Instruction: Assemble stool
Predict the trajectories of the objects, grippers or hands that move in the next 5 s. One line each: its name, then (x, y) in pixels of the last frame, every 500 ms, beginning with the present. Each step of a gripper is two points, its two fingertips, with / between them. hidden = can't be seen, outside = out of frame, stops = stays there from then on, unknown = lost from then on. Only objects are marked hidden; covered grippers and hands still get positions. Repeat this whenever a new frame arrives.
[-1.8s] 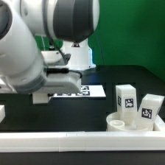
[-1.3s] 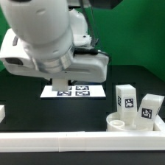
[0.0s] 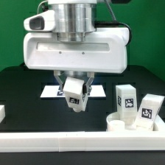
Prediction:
white stool leg with tags: (76, 94) (85, 91) (100, 90) (109, 90) (108, 91) (114, 93) (118, 97) (119, 101) (117, 103) (118, 105) (116, 106)
gripper: (67, 91)/(82, 92) (79, 85)/(96, 85) (85, 85)/(102, 85) (101, 82)/(118, 80) (99, 85)/(116, 83) (107, 87)/(124, 85) (110, 91)/(127, 89) (110, 95)/(127, 93) (107, 96)/(124, 94) (110, 99)/(126, 98) (106, 100)/(122, 99)

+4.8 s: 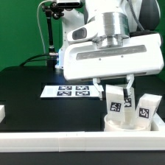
gripper: (107, 100)/(124, 98) (107, 101)/(123, 99) (106, 101)/(127, 99) (101, 91)/(134, 87) (100, 83)/(134, 79) (101, 87)/(134, 83) (97, 87)/(130, 82) (99, 88)/(128, 83) (102, 89)/(124, 83) (111, 94)/(119, 86) (116, 99)/(117, 90)

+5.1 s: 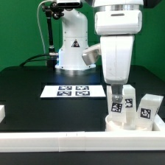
white stool leg with tags: (117, 106) (116, 107) (116, 107) (118, 108) (120, 108) (121, 108) (122, 108) (125, 109) (127, 109) stops
white stool leg with tags: (126, 104) (125, 104) (123, 104) (124, 104) (123, 104) (121, 104) (118, 104) stops
white stool leg with tags: (148, 112) (148, 112) (147, 112) (149, 112) (150, 111) (150, 110) (150, 109) stops
gripper: (117, 100)/(118, 91) (118, 100)/(118, 94) (116, 99)/(118, 95) (113, 99)/(124, 95) (113, 98)/(129, 96) (112, 97)/(130, 97) (115, 97)/(131, 99) (113, 96)/(134, 100) (106, 89)/(138, 89) (105, 92)/(138, 88) (105, 94)/(134, 87)

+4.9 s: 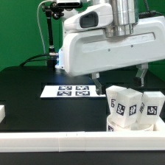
gripper: (105, 94)/(135, 87) (107, 93)/(130, 86) (111, 97)/(122, 88) (116, 97)/(114, 89) (132, 100)/(117, 91) (136, 104)/(118, 94) (130, 102)/(120, 96) (128, 102)/(119, 97) (121, 102)/(119, 96) (120, 101)/(127, 97) (118, 100)/(129, 97)

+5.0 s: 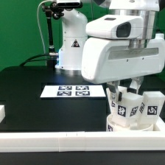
white stool leg with tags: (127, 111) (128, 111) (132, 111) (137, 111) (137, 112) stops
white stool leg with tags: (118, 104) (115, 105) (113, 107) (112, 108) stops
white stool leg with tags: (150, 109) (149, 107) (142, 104) (136, 103) stops
gripper: (118, 100)/(129, 97) (116, 100)/(132, 99) (125, 98)/(142, 99) (133, 98)/(148, 100) (127, 95)/(156, 98) (124, 90)/(157, 91) (124, 93)/(155, 88) (128, 95)/(152, 88) (138, 98)/(142, 90) (140, 99)/(134, 91) (149, 102)/(129, 94)

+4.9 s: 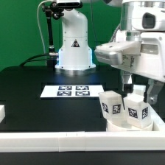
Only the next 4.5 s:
white stool leg with tags: (137, 112) (137, 112) (136, 112) (137, 113) (138, 113) (140, 113) (141, 113) (142, 113) (144, 113) (146, 112)
white stool leg with tags: (112, 108) (111, 109) (111, 109) (112, 109) (113, 110) (113, 110) (113, 110) (113, 111) (114, 111) (115, 112)
white stool leg with tags: (136, 103) (136, 103) (136, 103) (136, 103) (135, 103) (135, 104) (134, 104) (133, 104) (133, 104) (131, 104)
gripper: (147, 101)/(129, 93) (152, 107)/(125, 98) (144, 105)/(131, 101) (142, 105)/(131, 100) (136, 105)/(136, 100) (135, 104)/(140, 100) (134, 103)/(144, 100) (134, 102)/(150, 101) (135, 101)/(153, 102) (139, 100)/(155, 102)

